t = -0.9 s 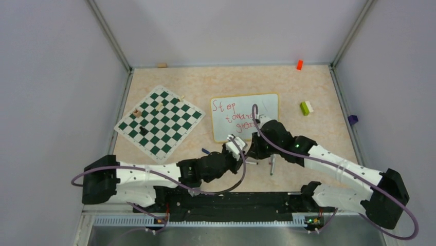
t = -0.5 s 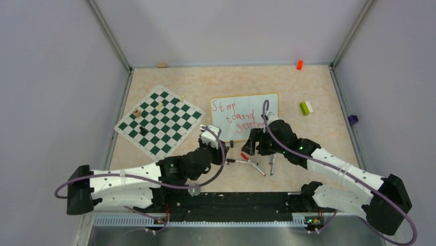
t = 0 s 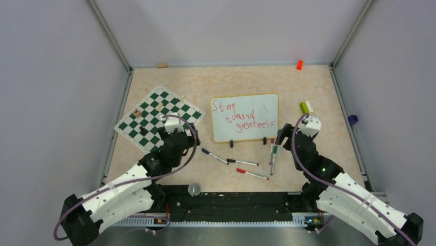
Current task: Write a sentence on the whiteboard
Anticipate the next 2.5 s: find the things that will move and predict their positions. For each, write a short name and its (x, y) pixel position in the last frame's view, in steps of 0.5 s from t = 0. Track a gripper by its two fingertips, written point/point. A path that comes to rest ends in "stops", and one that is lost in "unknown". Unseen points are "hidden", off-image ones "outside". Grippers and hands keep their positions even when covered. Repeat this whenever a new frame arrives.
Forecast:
robot's left gripper: (177, 134)/(196, 131) (149, 129)/(168, 123) (156, 120)/(170, 117) (153, 121)/(165, 119) (150, 121)/(167, 118) (148, 119)/(166, 115)
robot's right gripper: (280, 130)/(296, 133) (296, 126)/(317, 133) (295, 121)/(316, 125) (297, 117)/(318, 122) stops

